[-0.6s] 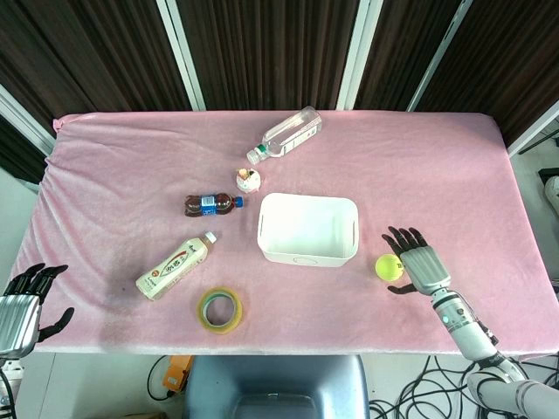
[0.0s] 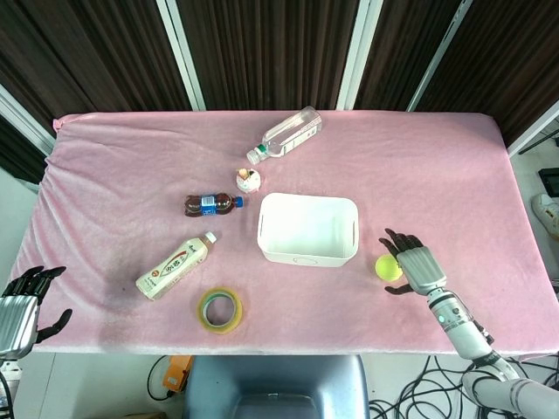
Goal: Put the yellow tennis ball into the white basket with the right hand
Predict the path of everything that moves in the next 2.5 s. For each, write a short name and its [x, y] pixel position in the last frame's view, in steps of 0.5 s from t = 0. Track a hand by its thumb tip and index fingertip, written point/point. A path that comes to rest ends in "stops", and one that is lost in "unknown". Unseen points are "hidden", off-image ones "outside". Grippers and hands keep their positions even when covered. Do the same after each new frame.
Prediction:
yellow tennis ball: [390, 267] [390, 268] [376, 261] [334, 233] [304, 231] [289, 231]
left robot hand: [70, 311]/[66, 268] [67, 310]/[61, 267] [64, 310]/[58, 267] [61, 310]/[54, 267] [59, 309]/[51, 266] [65, 308]/[59, 266]
right robot hand: [386, 288]/[380, 239] [379, 278]/[379, 251] [362, 269]/[364, 246] [319, 242]/[322, 219] [329, 255]/[329, 200] [425, 291]/[444, 234]

